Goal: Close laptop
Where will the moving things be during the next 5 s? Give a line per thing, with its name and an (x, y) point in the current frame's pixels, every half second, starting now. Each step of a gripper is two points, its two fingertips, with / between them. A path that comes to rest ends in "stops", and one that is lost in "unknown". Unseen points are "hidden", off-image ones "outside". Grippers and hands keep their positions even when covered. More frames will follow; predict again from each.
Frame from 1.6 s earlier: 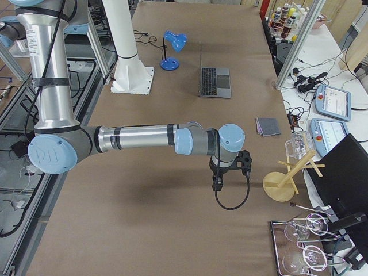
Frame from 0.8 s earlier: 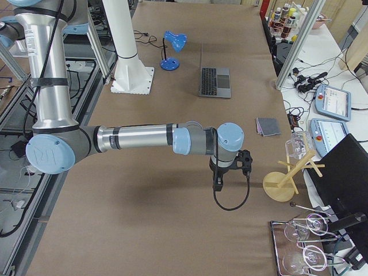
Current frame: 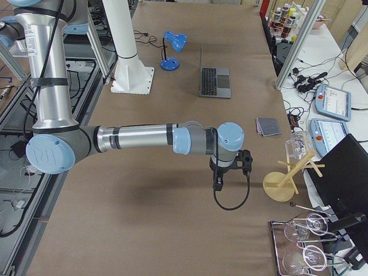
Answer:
robot's left gripper: outside outside outside (220, 2)/(220, 6) (220, 14)/(221, 17) (213, 23)/(215, 24) (204, 32)/(204, 32) (197, 41)/(197, 41) (193, 46)/(193, 46) (191, 49)/(191, 49) (191, 52)/(191, 52)
robot's right gripper: (215, 166)/(216, 186) (220, 162)/(221, 182) (232, 148)/(235, 166) (236, 122)/(238, 139) (227, 100)/(226, 114) (209, 85)/(208, 90) (194, 77)/(194, 77) (183, 73)/(183, 73) (179, 74)/(179, 74) (179, 72)/(179, 72) (183, 71)/(183, 71)

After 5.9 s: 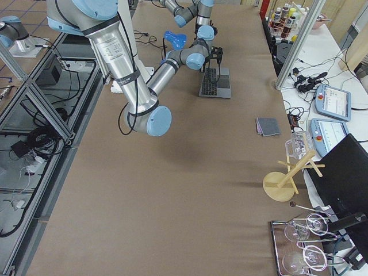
robot's left gripper: (197, 58)/(197, 58) (206, 62)/(206, 62) (215, 64)/(215, 64) (219, 68)/(219, 68) (220, 69)/(220, 69) (220, 69)/(220, 69) (220, 69)/(220, 69) (223, 65)/(223, 65) (232, 49)/(233, 50) (230, 22)/(233, 26) (221, 2)/(222, 8)
robot's right gripper: (204, 70)/(204, 70) (210, 73)/(210, 73) (218, 77)/(218, 77) (223, 83)/(223, 83) (224, 87)/(224, 87) (222, 89)/(222, 89) (227, 84)/(227, 84) (234, 79)/(234, 83) (236, 90)/(238, 102) (235, 106)/(239, 120) (222, 134)/(227, 149)

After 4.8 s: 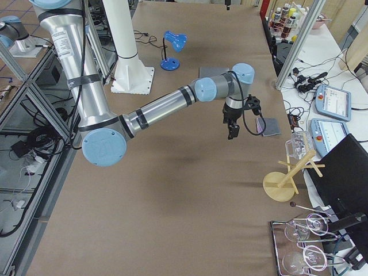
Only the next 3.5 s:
robot's left gripper: (225, 8)/(227, 13) outside/(217, 3) outside/(212, 1) stops
robot's right gripper: (226, 121)/(231, 136) (216, 151)/(221, 167) (210, 164)/(215, 183) (209, 171)/(213, 190) stops

